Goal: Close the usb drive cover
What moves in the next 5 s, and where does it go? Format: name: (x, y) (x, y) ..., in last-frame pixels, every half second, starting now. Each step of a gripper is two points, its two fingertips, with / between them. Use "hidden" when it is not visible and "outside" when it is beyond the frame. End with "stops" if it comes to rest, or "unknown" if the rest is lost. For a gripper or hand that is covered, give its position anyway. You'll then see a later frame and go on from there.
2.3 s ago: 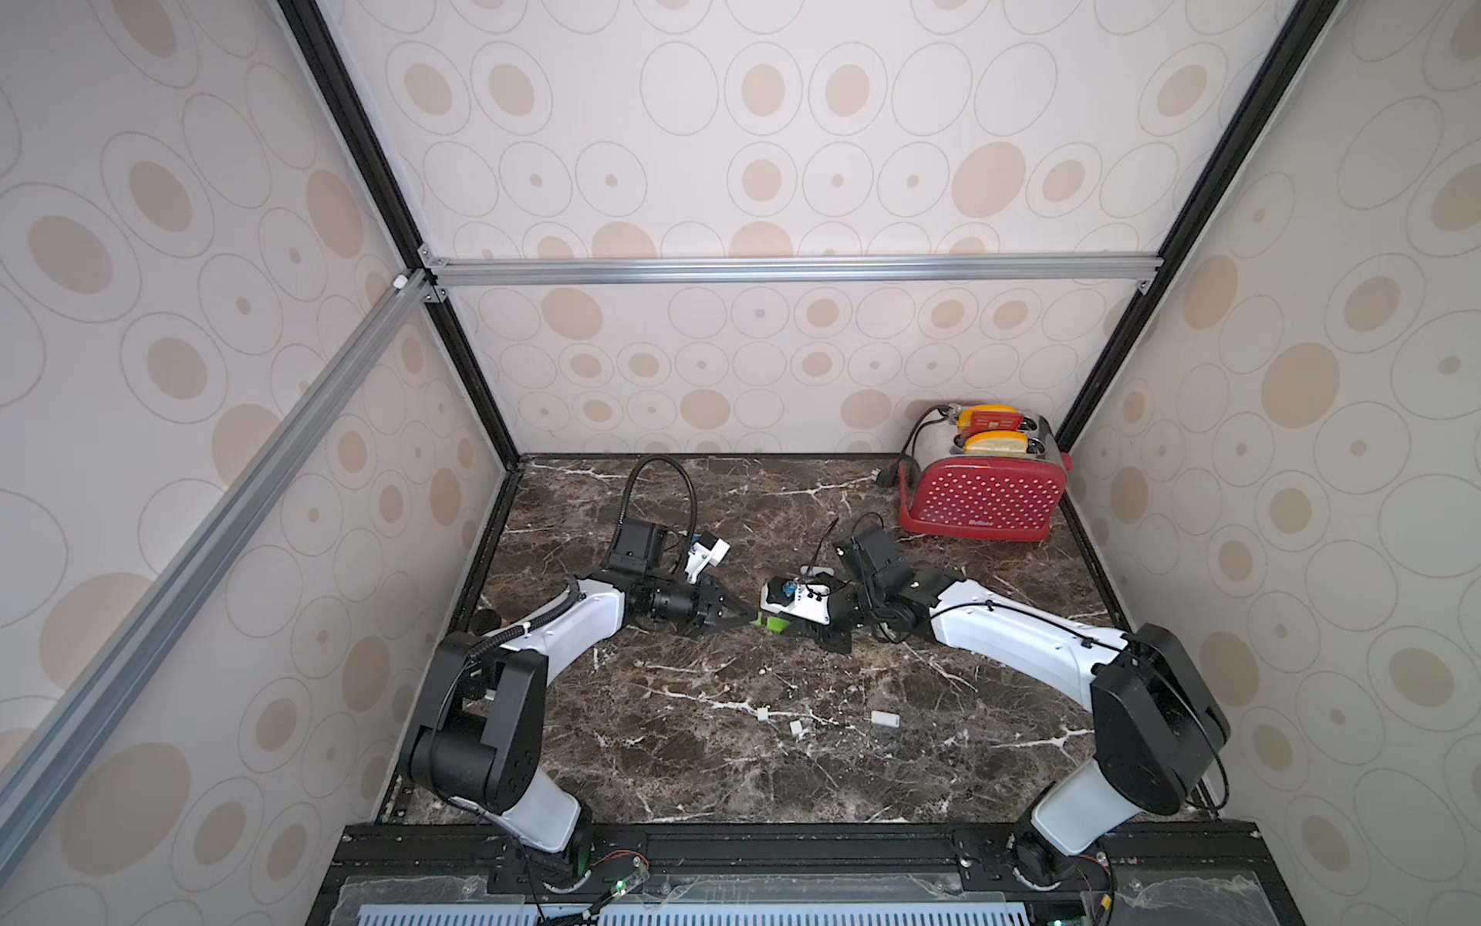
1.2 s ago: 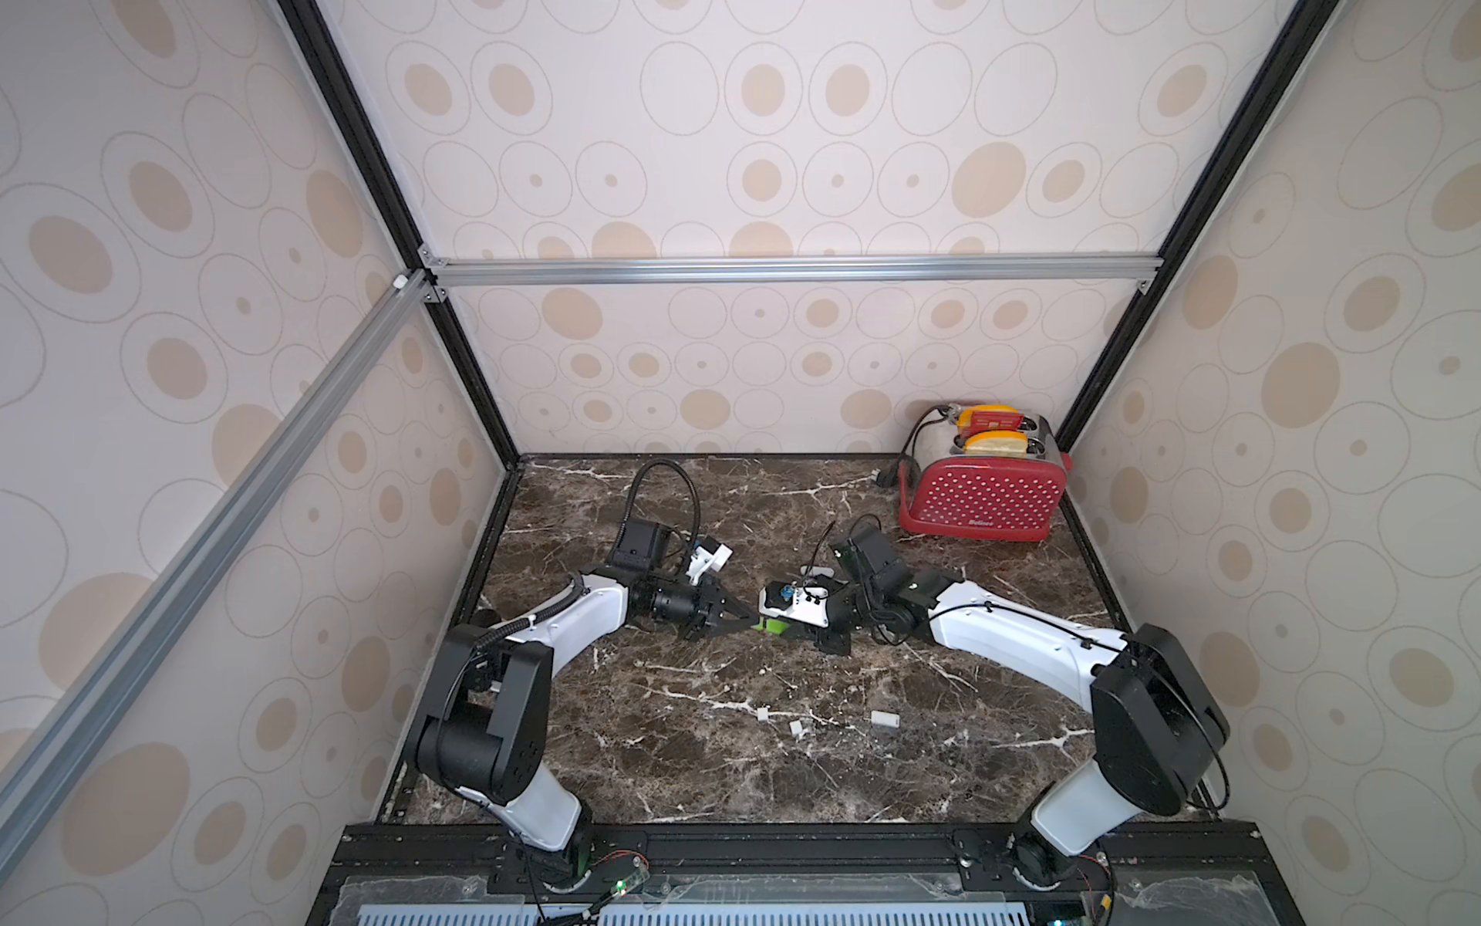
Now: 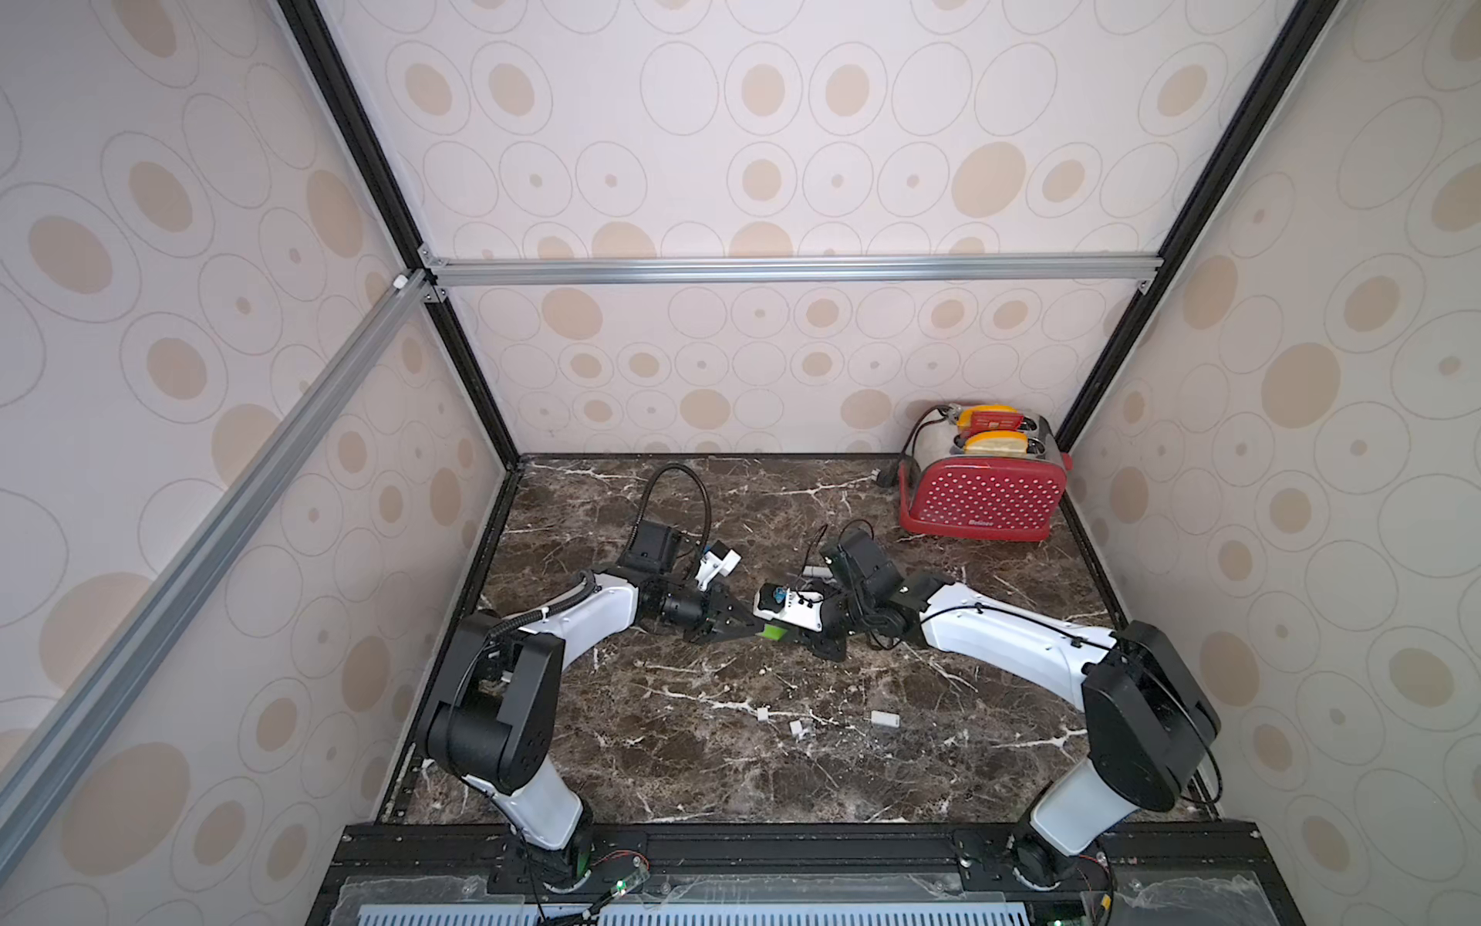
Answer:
green usb drive: (778, 632) (796, 633) (811, 636) (813, 645) (813, 651) (815, 651) hidden hidden hidden hidden hidden
robot's left gripper: (761, 629)/(763, 628) (759, 632)/(768, 624) (706, 613)/(732, 599) (688, 614)/(723, 615) (689, 617)/(725, 625) (684, 619)/(722, 627) (674, 619)/(714, 626) stops
robot's right gripper: (780, 639)/(782, 631) (783, 639)/(784, 630) (827, 646)/(828, 639) (828, 651)/(829, 643) (825, 658)/(826, 646) (820, 662)/(824, 629) (781, 708)/(780, 677) (769, 728)/(769, 704) stops

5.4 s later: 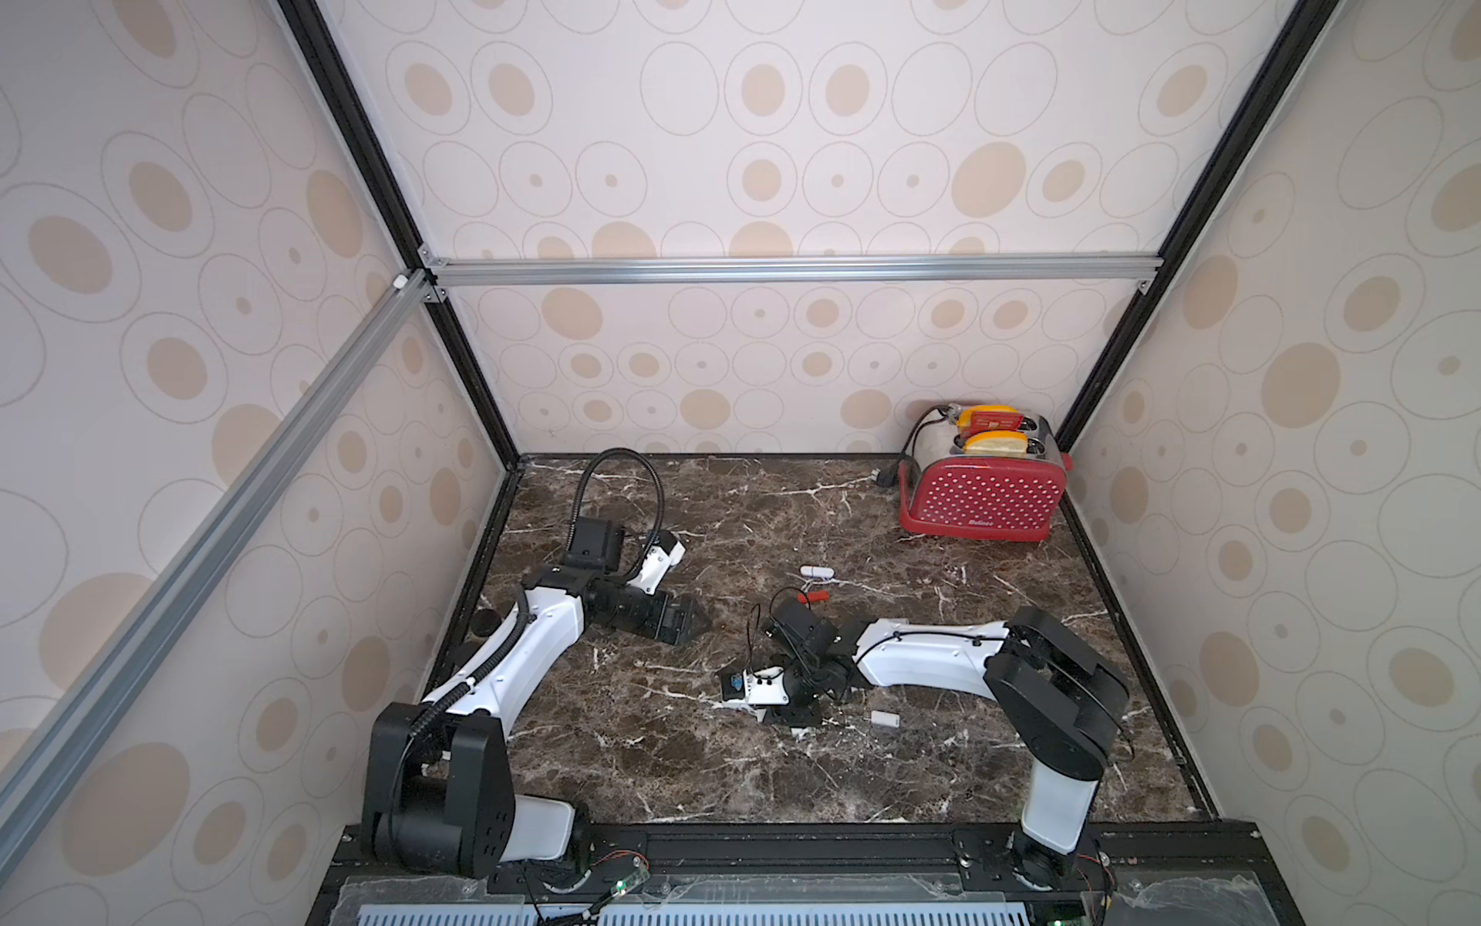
small white usb cap: (761, 713) (762, 709) (766, 680) (768, 641) (763, 633) (759, 628) (757, 629) (757, 627) (759, 630) (758, 630) (751, 619)
robot's left gripper: (667, 614)/(708, 621) (667, 614)/(708, 621) (703, 623)/(727, 613) (738, 627)/(751, 617) (746, 626)/(754, 619) (751, 626)/(757, 621) (755, 628)/(759, 624) (757, 629)/(760, 626) (758, 629)/(758, 628) (759, 628)/(760, 628) (742, 614)/(742, 613)
robot's right gripper: (767, 722)/(767, 707) (768, 718)/(768, 709) (773, 679)/(774, 671) (772, 635)/(774, 626) (767, 629)/(769, 621) (763, 634)/(766, 626) (763, 635)/(765, 627) (763, 634)/(766, 626) (763, 634)/(765, 626) (793, 670)/(800, 636) (872, 721)/(883, 691)

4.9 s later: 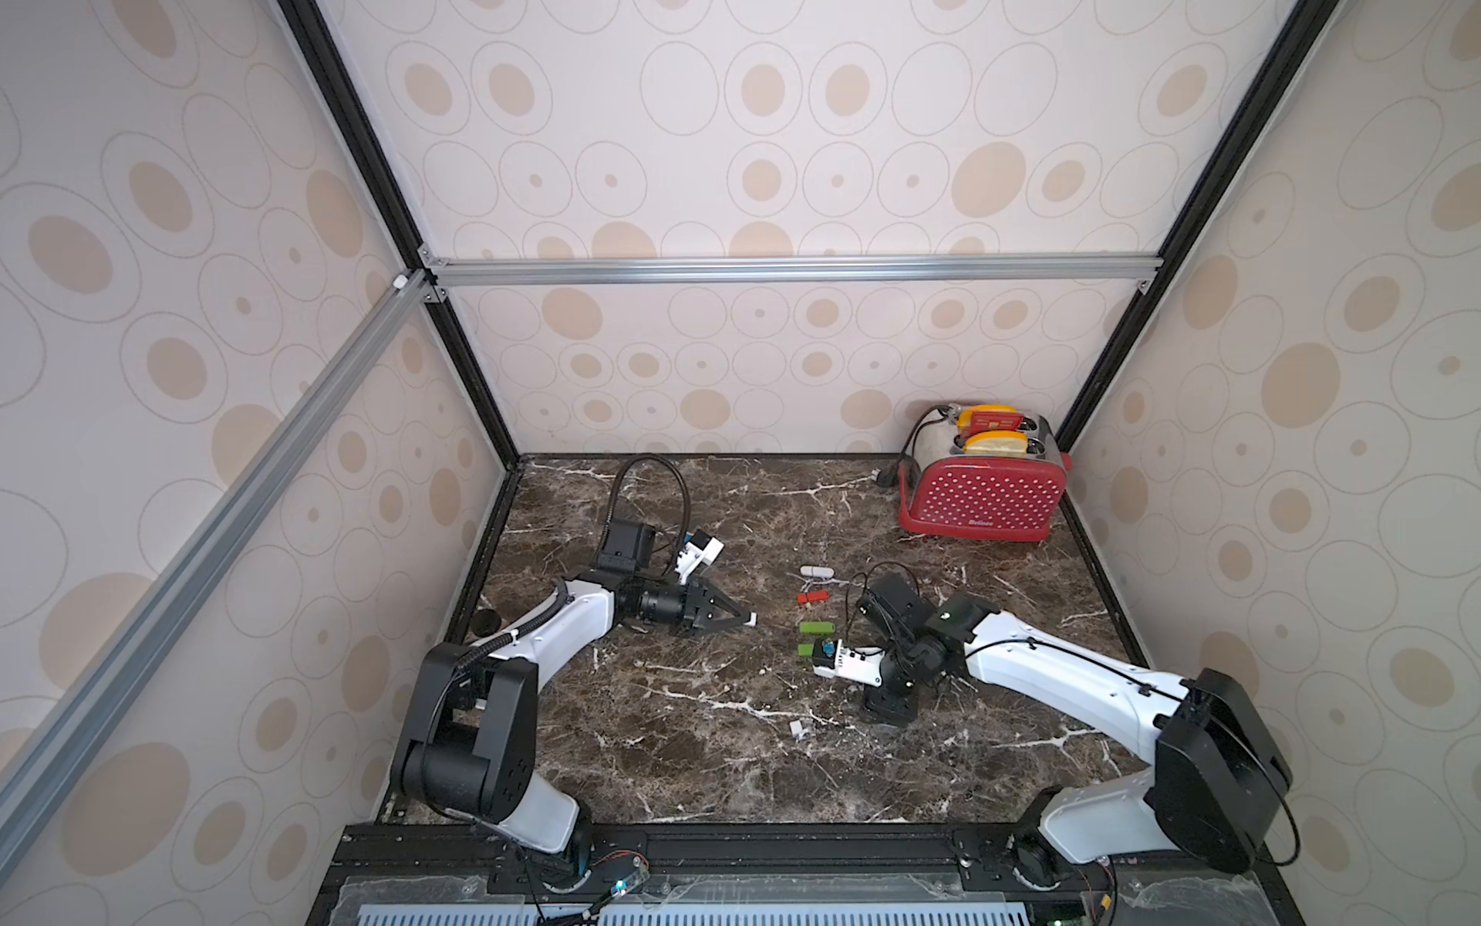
white usb drive: hidden hidden hidden hidden (849, 669) (811, 646) (796, 639) stops
robot's right gripper: (864, 718)/(873, 686) (891, 740)/(900, 715) (893, 731)/(899, 716) (894, 724)/(897, 716) (859, 678)/(862, 669) (816, 648)/(819, 639) (803, 648)/(805, 639) stops

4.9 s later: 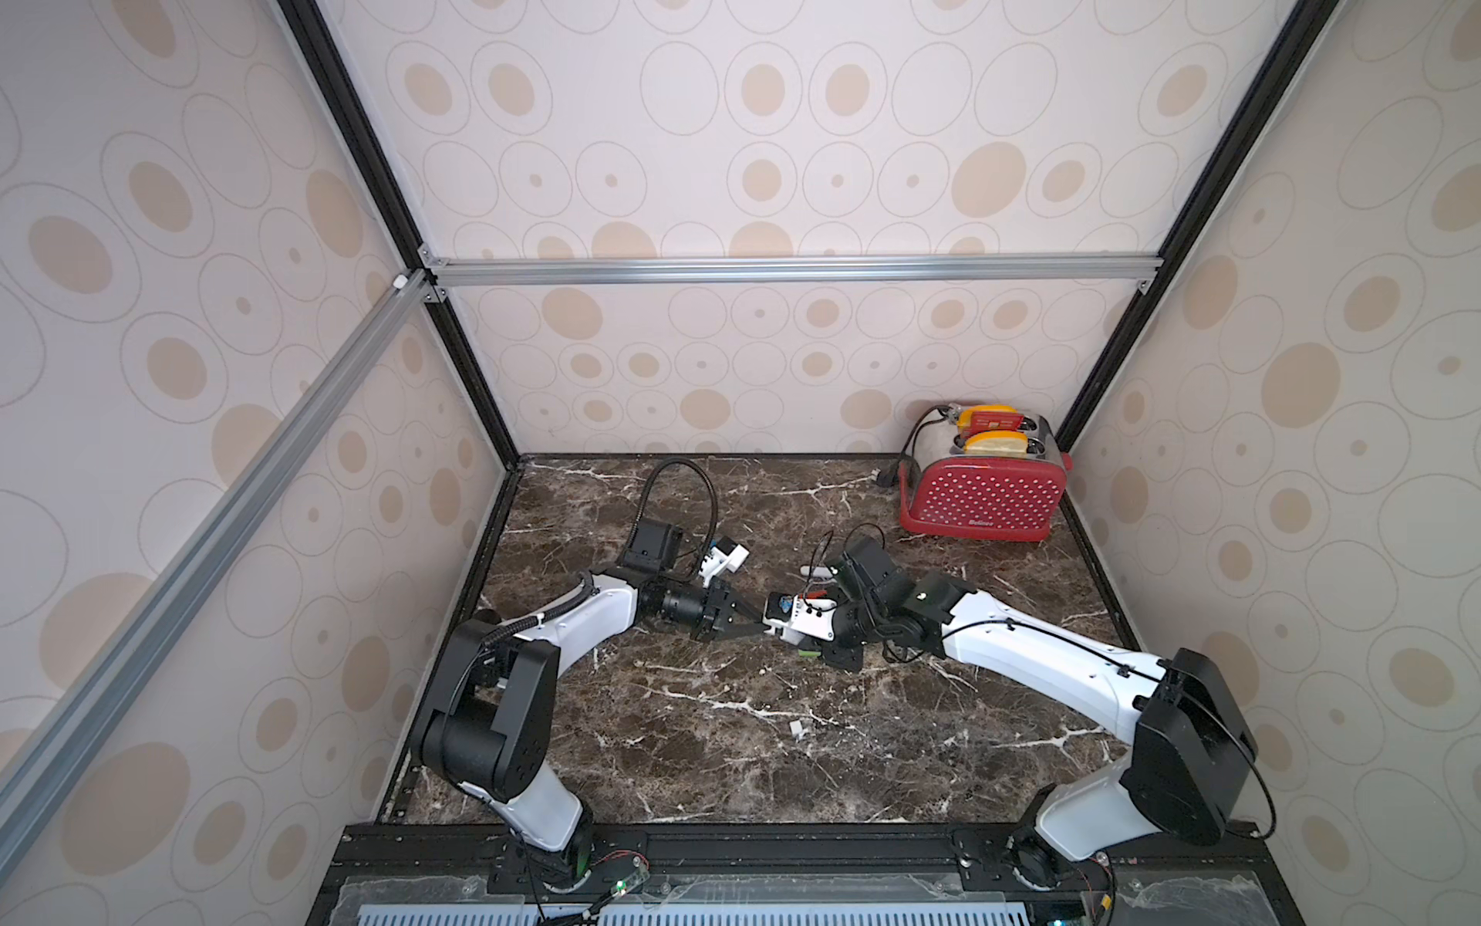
white usb drive: (794, 637) (794, 638) (794, 639) (793, 639) (789, 637) (790, 634) (812, 655) (825, 667) (824, 670) hidden hidden
small white usb cap: (771, 632) (773, 632) (776, 632) (779, 634) (778, 632) (779, 629) (802, 652) (813, 666) (812, 670) hidden hidden
robot's left gripper: (768, 626)/(768, 625) (768, 625)/(769, 624) (769, 631)/(769, 630) (772, 631)/(772, 630) (771, 632)/(772, 631) (773, 627)/(774, 626) (713, 603)/(728, 591) (682, 599)/(715, 594) stops
robot's right gripper: (802, 645)/(804, 637) (805, 649)/(806, 641) (804, 648)/(806, 640) (804, 648)/(806, 640) (800, 647)/(802, 639) (795, 644)/(798, 637) (837, 654)/(839, 647) (844, 677)/(845, 669) (840, 684)/(844, 663) (812, 716)/(812, 687) (806, 736)/(804, 712)

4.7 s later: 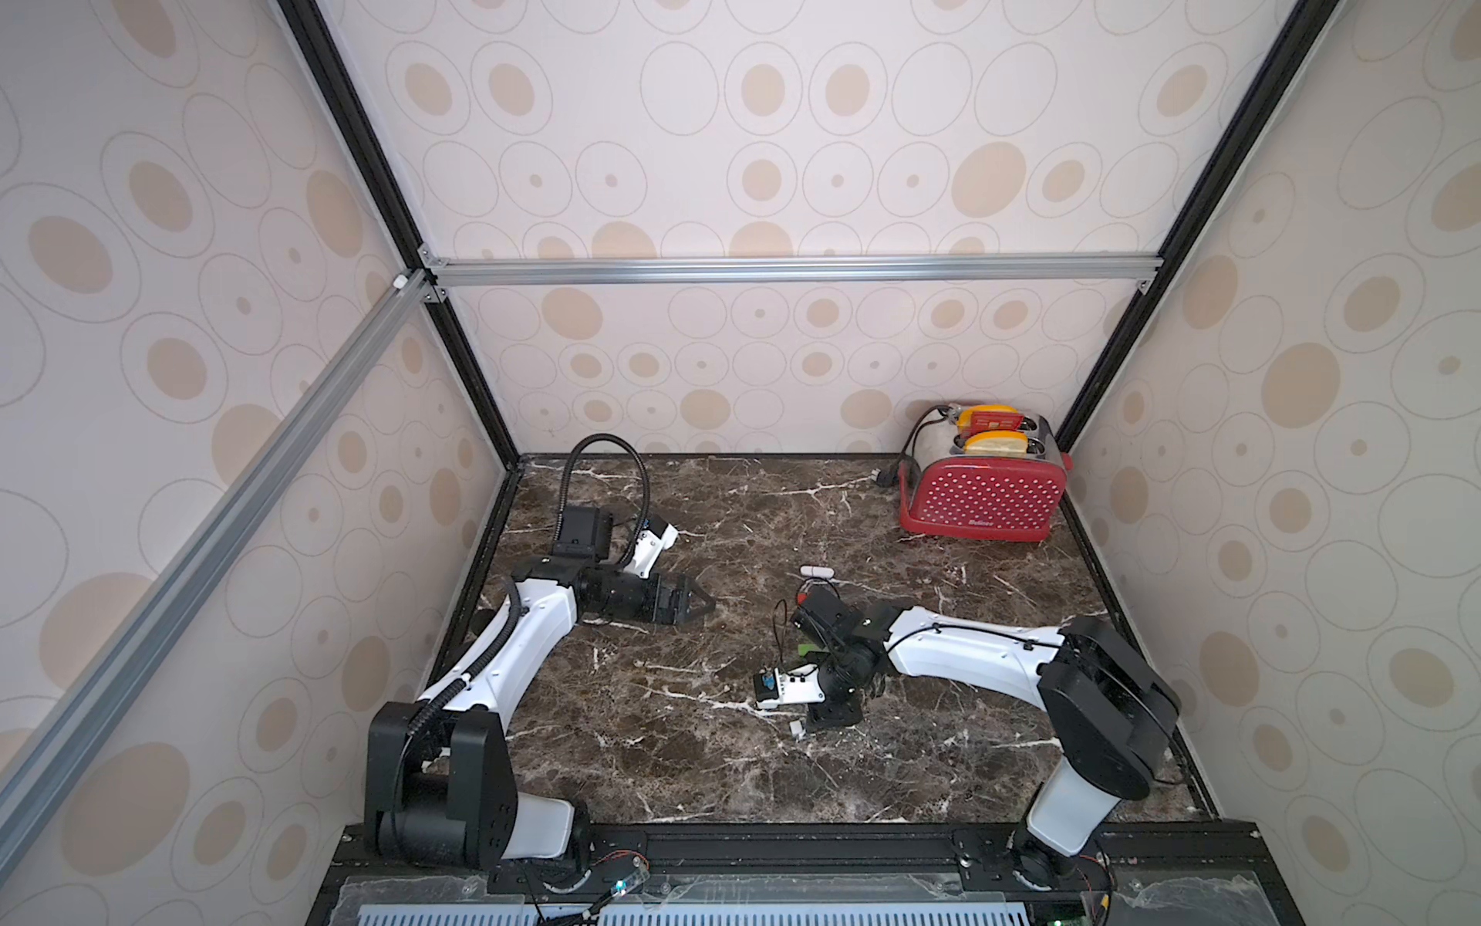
small white usb cap: (796, 727) (794, 726) (793, 725) (790, 719) (777, 681) (765, 641) (759, 623) (761, 626) (748, 614) stops
robot's left gripper: (674, 603)/(712, 602) (674, 603)/(711, 602) (673, 603)/(711, 602) (680, 606)/(714, 603) (741, 624)/(754, 614) (756, 627)/(762, 623) (759, 629)/(760, 628) (759, 631)/(759, 630) (740, 614)/(740, 613) stops
robot's right gripper: (809, 731)/(807, 703) (805, 738)/(802, 716) (800, 730)/(799, 717) (799, 722)/(798, 713) (777, 646)/(779, 637) (768, 632)/(771, 624) (767, 632)/(770, 623) (767, 646)/(773, 620) (840, 633)/(853, 601) (877, 615)/(895, 588) (885, 634)/(899, 613)

